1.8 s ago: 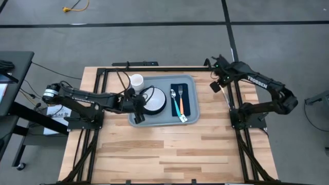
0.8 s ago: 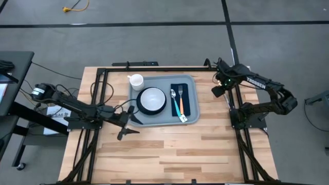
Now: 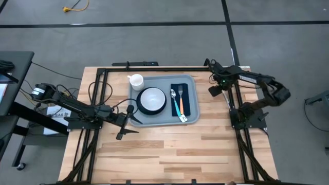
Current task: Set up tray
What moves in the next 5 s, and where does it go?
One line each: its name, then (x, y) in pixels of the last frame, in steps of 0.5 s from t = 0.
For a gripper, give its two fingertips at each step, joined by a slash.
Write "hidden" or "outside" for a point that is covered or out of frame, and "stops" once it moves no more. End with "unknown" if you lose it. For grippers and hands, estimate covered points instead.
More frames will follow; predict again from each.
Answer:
knife with yellow handle: (225, 97) (225, 97) (225, 97) (225, 97) (225, 97) (225, 97) (222, 99) (218, 100) (215, 102) stops
robot's right gripper: (219, 92)/(223, 89) (221, 93)/(225, 89) (220, 91)/(224, 88) (220, 91)/(223, 89) (225, 85)/(225, 85) (226, 90)/(226, 90) (219, 94)/(219, 94) (213, 97)/(213, 97) (211, 91)/(212, 91) (211, 99)/(215, 96) (211, 101)/(216, 97)

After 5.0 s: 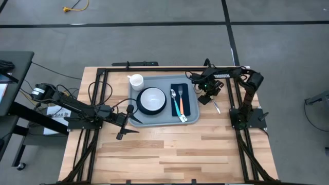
knife with yellow handle: (214, 102) (213, 102) (211, 88) (210, 85) (211, 85) (211, 85) (212, 89) (213, 93) (214, 97) stops
robot's right gripper: (211, 101)/(216, 97) (212, 100)/(213, 100) (211, 92)/(211, 92) (207, 86)/(208, 85) (200, 81)/(200, 81) (199, 84)/(199, 84) (202, 94)/(202, 94) (204, 105)/(204, 105) (207, 108)/(207, 108) (211, 102)/(213, 102) (212, 98)/(217, 98)

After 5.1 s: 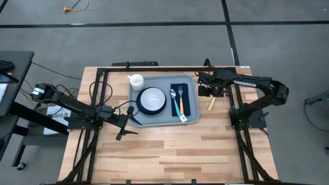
knife with yellow handle: (214, 98) (214, 98) (216, 98) (213, 98) (203, 97) (193, 95) (188, 96) (187, 99) stops
robot's right gripper: (210, 96)/(215, 96) (210, 99)/(215, 99) (212, 102)/(217, 102) (213, 102)/(214, 102) (208, 96)/(209, 96) (193, 97)/(194, 97) (186, 97)/(187, 97) (187, 101)/(188, 100) (187, 101)/(189, 101) (186, 101)/(190, 101) (187, 97)/(191, 95)

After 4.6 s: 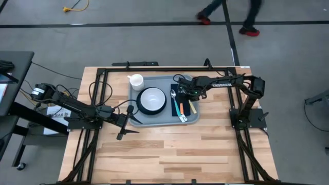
robot's left gripper: (143, 124)/(140, 132) (142, 124)/(139, 132) (138, 127)/(133, 135) (134, 127)/(130, 135) (136, 118)/(133, 125) (132, 108)/(132, 115) (132, 111)/(131, 119) (132, 114)/(131, 121) (132, 113)/(130, 120) (129, 111)/(128, 118) (129, 111)/(128, 118)
robot's right gripper: (186, 101)/(190, 101) (189, 97)/(193, 95) (202, 107)/(205, 104) (198, 120)/(199, 115) (207, 128)/(205, 123) (208, 125)/(206, 120) (208, 128)/(207, 123) stops

